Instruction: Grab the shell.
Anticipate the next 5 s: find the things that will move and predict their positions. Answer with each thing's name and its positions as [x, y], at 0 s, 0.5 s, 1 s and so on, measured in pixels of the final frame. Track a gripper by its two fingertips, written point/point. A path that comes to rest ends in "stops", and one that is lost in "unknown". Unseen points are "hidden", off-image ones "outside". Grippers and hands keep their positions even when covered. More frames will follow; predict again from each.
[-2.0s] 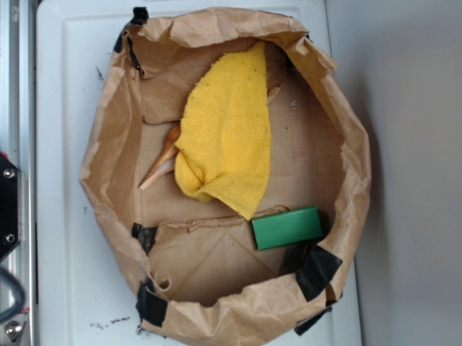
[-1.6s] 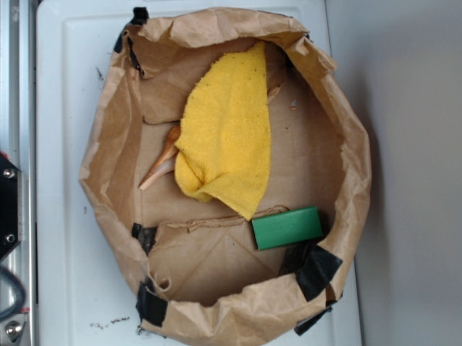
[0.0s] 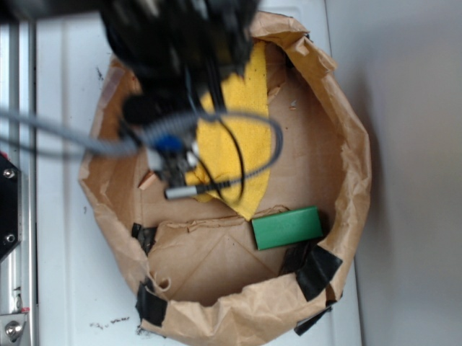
orange-brown spiral shell: [172, 150] [172, 150] hidden hidden hidden hidden hidden [231, 152] [234, 149] stops
yellow cloth: [227, 131] [227, 131] [227, 131] [227, 131] [227, 131] [239, 136] [256, 144] [276, 139] [279, 146] [274, 152] [274, 152]
black robot gripper: [176, 94]/[176, 153] [185, 132]/[185, 193] [177, 126]/[177, 185] [168, 132]/[169, 191] [159, 138]/[162, 197] [187, 139]/[189, 198] [215, 131]/[215, 195] [218, 131]/[216, 186] [210, 130]/[206, 185] [182, 105]/[174, 164] [178, 96]/[167, 160]

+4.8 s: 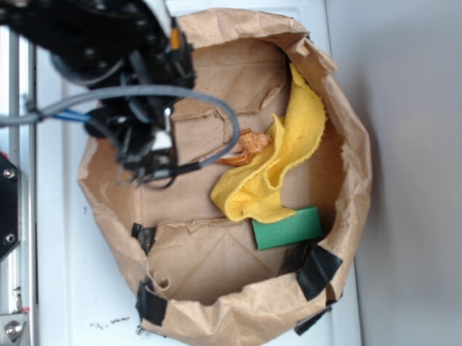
orange-brown spiral shell: [234, 149] [234, 149] [234, 149] [234, 149] [234, 149] [234, 149] [234, 149] [234, 149] [234, 151] [234, 151] [225, 138]
yellow cloth: [274, 152] [275, 152] [276, 153] [276, 154] [275, 156] [274, 157] [275, 157] [286, 155] [291, 154] [295, 153] [289, 155]
black robot gripper: [166, 83]/[152, 143] [195, 111]/[186, 180] [220, 126]/[206, 199] [236, 135]/[218, 212] [218, 124]/[199, 204] [212, 120]/[194, 200] [222, 124]/[205, 202] [243, 131]/[226, 204] [248, 135]/[231, 203] [250, 142]/[236, 194] [237, 154]/[225, 199]

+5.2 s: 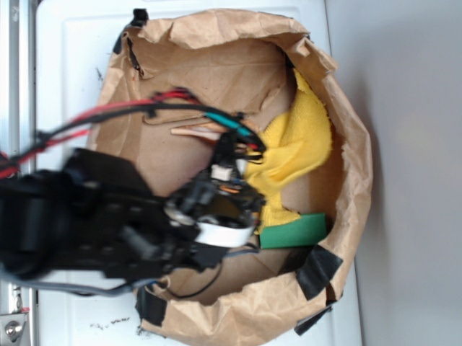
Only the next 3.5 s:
black robot gripper: [230, 159]/[218, 203] [219, 129]/[200, 200] [227, 104]/[212, 183] [238, 104]/[224, 180] [249, 107]/[233, 180] [252, 106]/[236, 178] [244, 106]/[229, 176] [224, 101]/[209, 180]

